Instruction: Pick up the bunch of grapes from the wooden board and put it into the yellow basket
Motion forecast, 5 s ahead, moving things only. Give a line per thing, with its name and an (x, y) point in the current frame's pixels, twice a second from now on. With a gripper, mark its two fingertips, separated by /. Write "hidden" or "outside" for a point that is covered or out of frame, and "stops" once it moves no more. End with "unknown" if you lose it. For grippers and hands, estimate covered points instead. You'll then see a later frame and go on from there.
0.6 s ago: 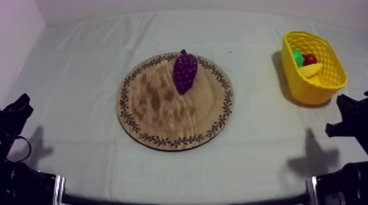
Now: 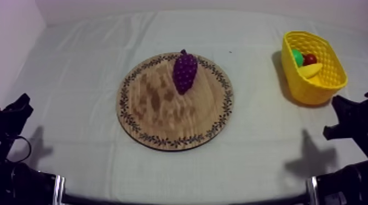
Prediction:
purple bunch of grapes: (185, 72) (185, 72) (185, 72) (185, 72) (185, 72) (185, 72) (185, 72) (185, 72) (185, 72) (185, 71) (182, 57)
robot's right gripper: (337, 101)/(338, 101) (324, 102)/(324, 101) (321, 65)/(321, 64) (284, 26)/(284, 26) (225, 14)/(226, 14) (193, 16)/(208, 15) (182, 30)/(218, 25) (175, 64)/(211, 54) (173, 71)/(207, 62) (174, 79)/(200, 70) (175, 65)/(198, 58)

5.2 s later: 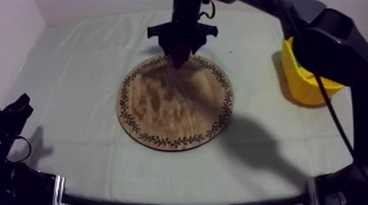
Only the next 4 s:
purple bunch of grapes: (180, 48) (187, 30) (241, 22) (294, 24) (318, 40) (318, 56) (315, 68) (313, 75) (313, 75)
robot's right gripper: (170, 52)/(195, 46) (175, 32)/(202, 24) (219, 24)/(245, 17) (278, 24)/(303, 21) (311, 38)/(333, 37) (301, 58)/(326, 57) (302, 48)/(331, 47) (328, 52)/(344, 52) (343, 81)/(344, 80)

